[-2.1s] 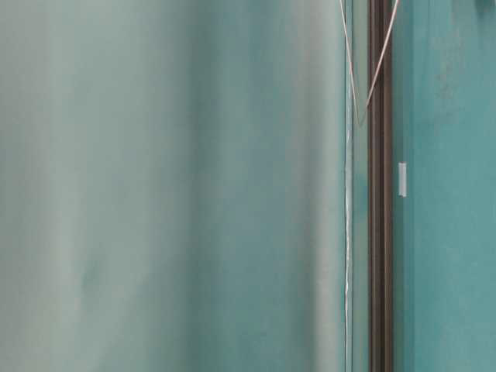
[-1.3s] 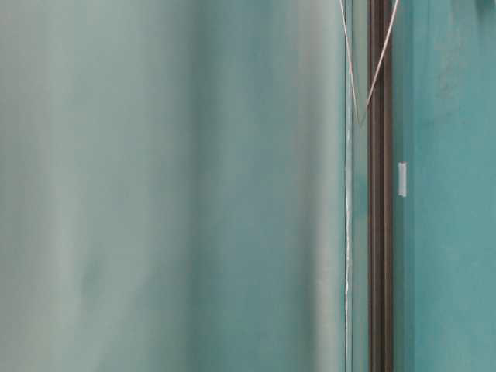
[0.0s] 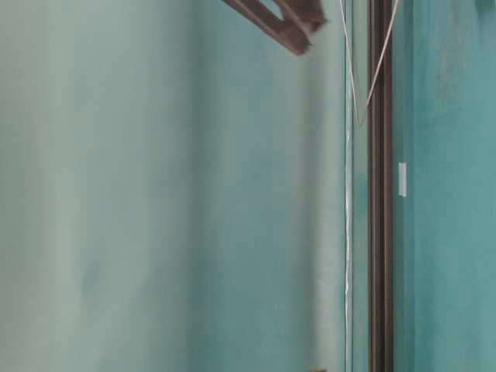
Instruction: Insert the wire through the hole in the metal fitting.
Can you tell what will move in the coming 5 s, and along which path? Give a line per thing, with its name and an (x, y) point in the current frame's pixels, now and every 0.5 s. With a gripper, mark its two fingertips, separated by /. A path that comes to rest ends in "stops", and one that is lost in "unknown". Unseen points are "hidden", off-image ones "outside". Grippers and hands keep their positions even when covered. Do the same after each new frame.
thin white wire: (378, 68) (378, 68) (378, 68) (378, 68) (378, 68) (378, 68) (378, 68) (378, 68) (378, 68) (460, 75) (424, 72)
right gripper: (303, 50)/(318, 27) (366, 69)/(390, 51) (412, 75)/(441, 59) (440, 76)/(467, 59) (468, 76)/(492, 60) (480, 74)/(494, 59) (489, 72)/(494, 58) (494, 71)/(494, 60) (494, 70)/(494, 65) (475, 67)/(480, 62) (417, 57)/(424, 51)
left gripper: (314, 370)/(323, 370) (363, 355)/(372, 360) (380, 350)/(390, 354) stops

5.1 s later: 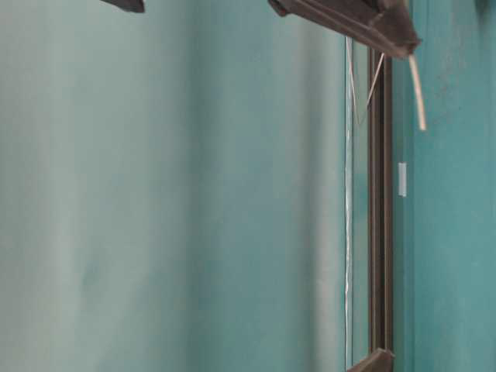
thin white wire: (414, 71) (384, 66) (396, 53) (422, 52) (405, 58) (380, 67) stops
right gripper: (406, 55)/(413, 50) (381, 46)/(388, 40) (413, 11)/(420, 5) (455, 5)/(463, 1) outside outside outside outside outside outside outside
left gripper: (381, 350)/(391, 356) (360, 358)/(370, 363) outside outside outside (441, 369)/(451, 370) (441, 370)/(451, 370) outside outside outside outside

